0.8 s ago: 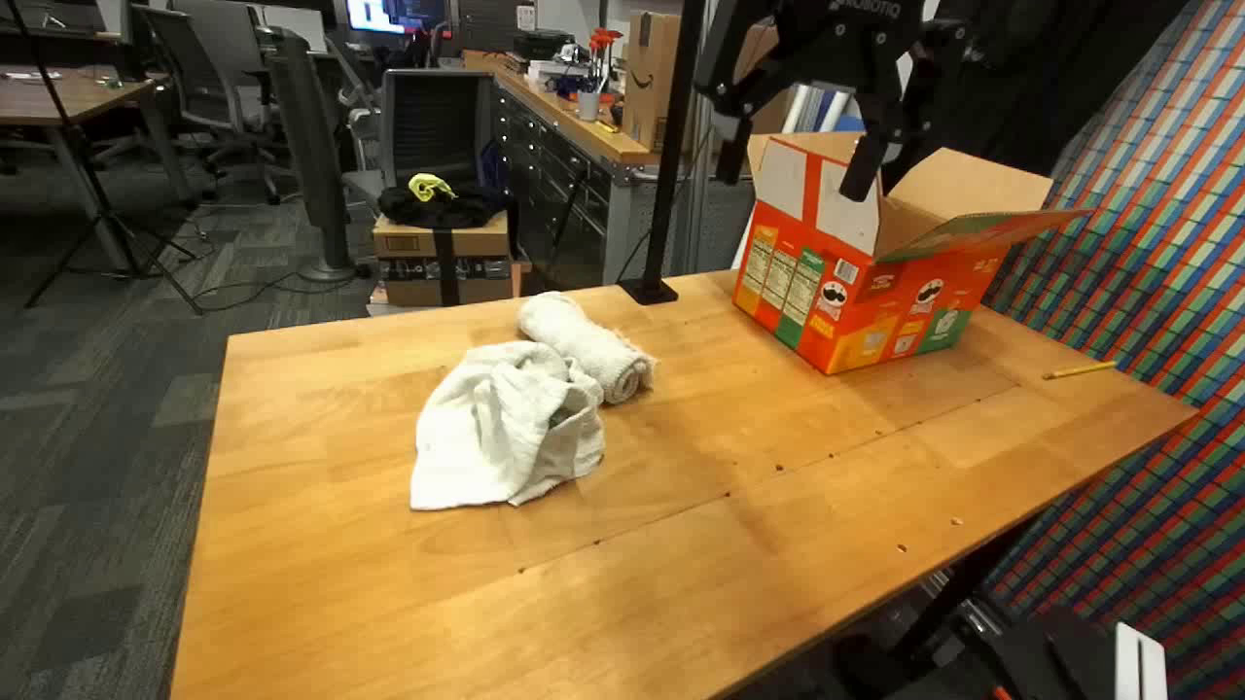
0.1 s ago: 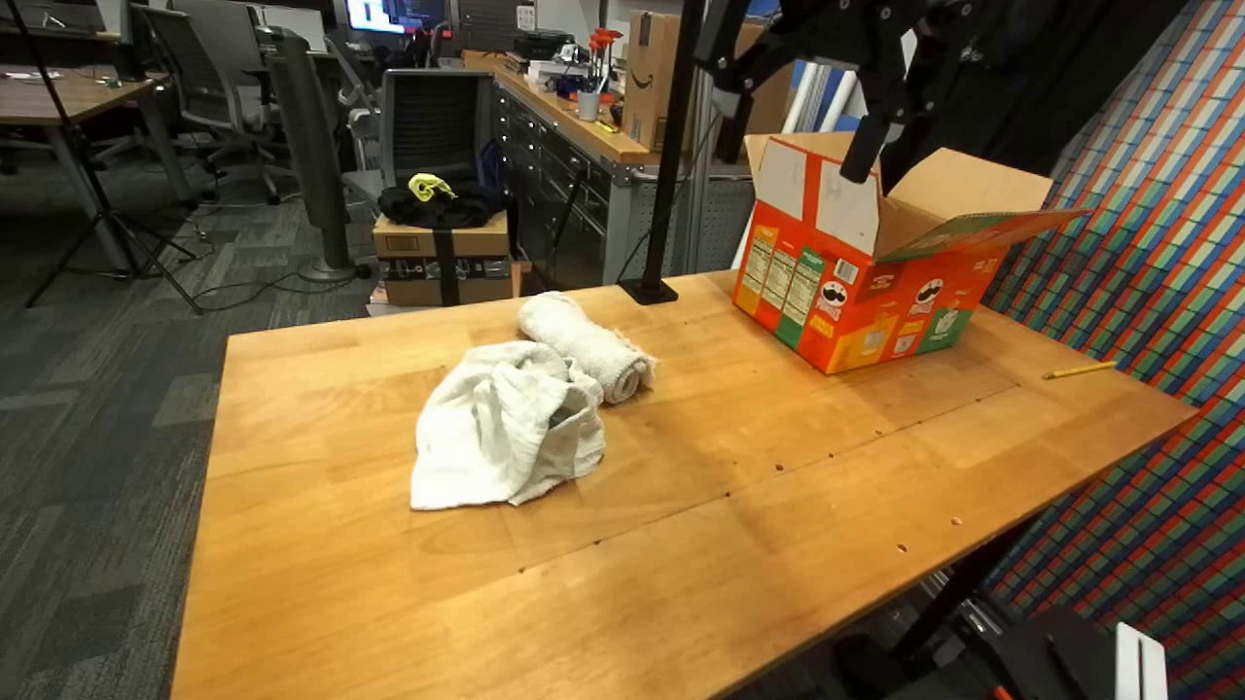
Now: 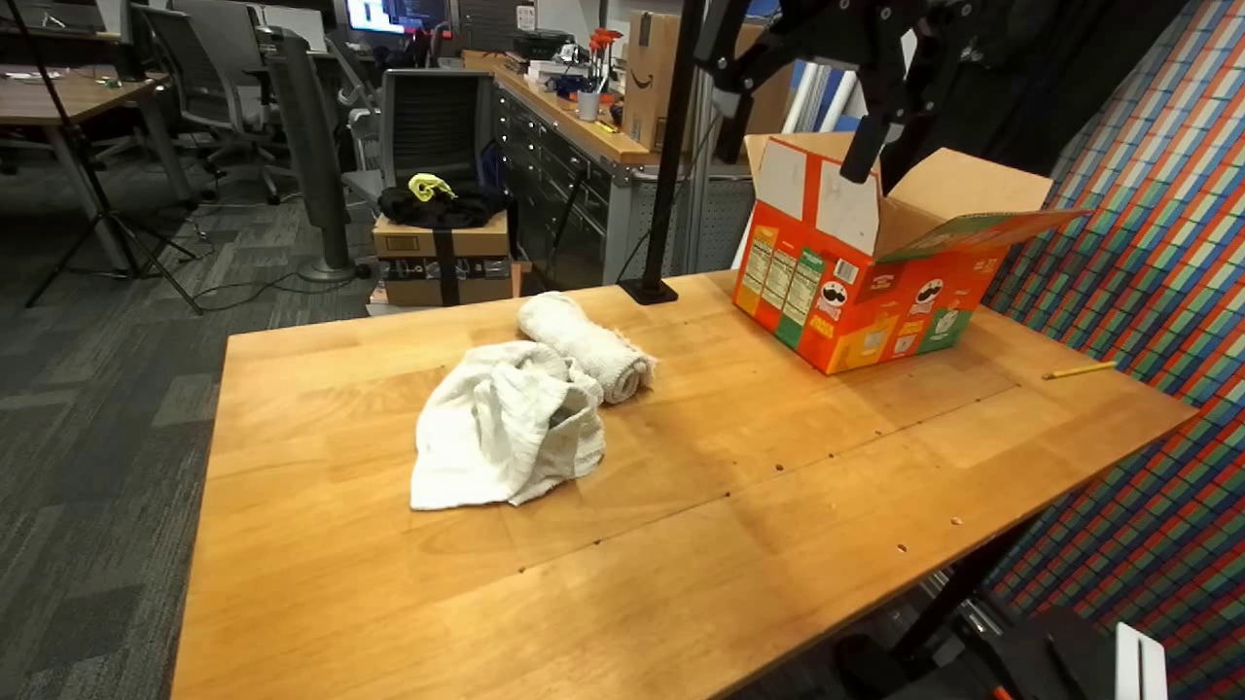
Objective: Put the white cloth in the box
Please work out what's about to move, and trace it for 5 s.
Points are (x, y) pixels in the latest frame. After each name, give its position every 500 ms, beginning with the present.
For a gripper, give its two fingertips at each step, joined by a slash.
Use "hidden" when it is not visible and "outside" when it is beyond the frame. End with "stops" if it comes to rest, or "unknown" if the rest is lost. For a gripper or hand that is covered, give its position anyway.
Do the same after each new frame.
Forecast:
crumpled white cloth: (506, 428) (506, 428) (506, 428) (506, 428) (506, 428) (506, 428) (506, 428) (506, 429) (514, 429) (555, 403) (615, 312)
gripper: (850, 176)/(733, 160) (850, 176)/(733, 160) (846, 191)/(732, 180) (770, 201)/(674, 211) (643, 208)/(562, 227) (563, 273)/(492, 300) (566, 340)/(509, 372) (576, 379)/(530, 408) (570, 404)/(557, 414) (601, 355)/(599, 356) (638, 232)/(636, 232)

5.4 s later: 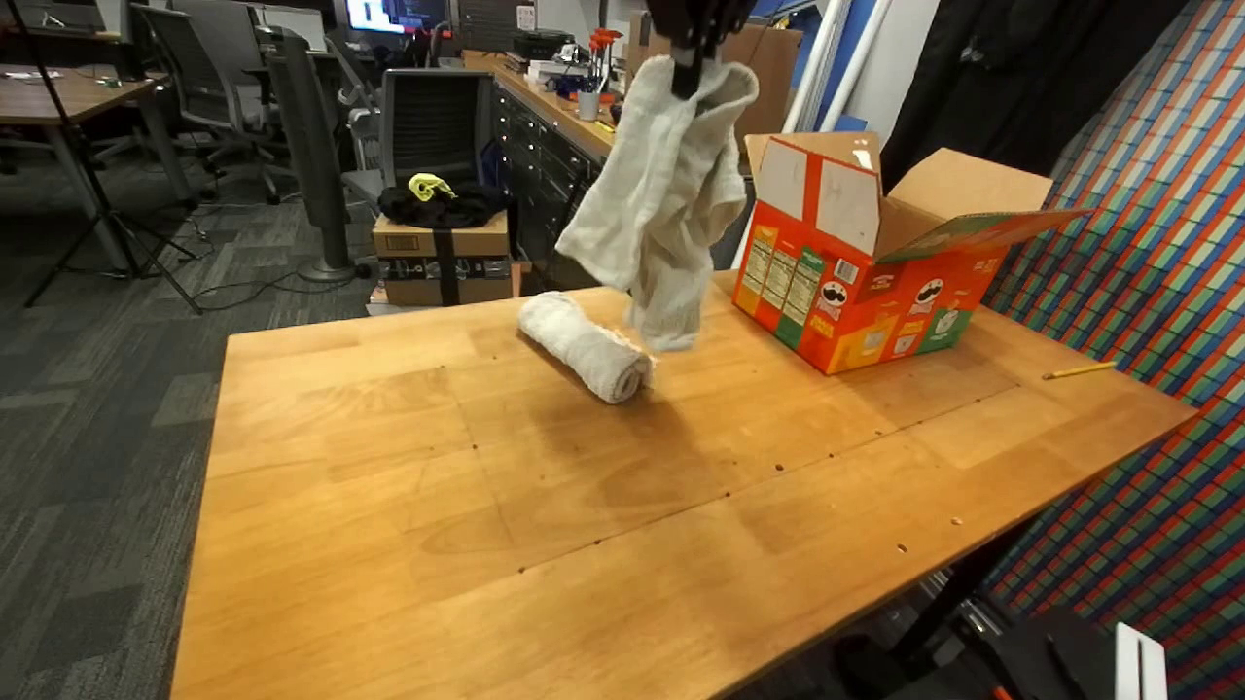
crumpled white cloth: (659, 194) (740, 88) (844, 31) (903, 69) (956, 121) (998, 163) (998, 163) (998, 163) hidden hidden hidden
gripper: (692, 93)/(690, 94) outside outside outside outside (1059, 91)/(1053, 93) (1060, 88)/(1055, 90) (1060, 88)/(1055, 90) (1041, 72)/(1007, 83) outside/(914, 8) outside/(910, 16)

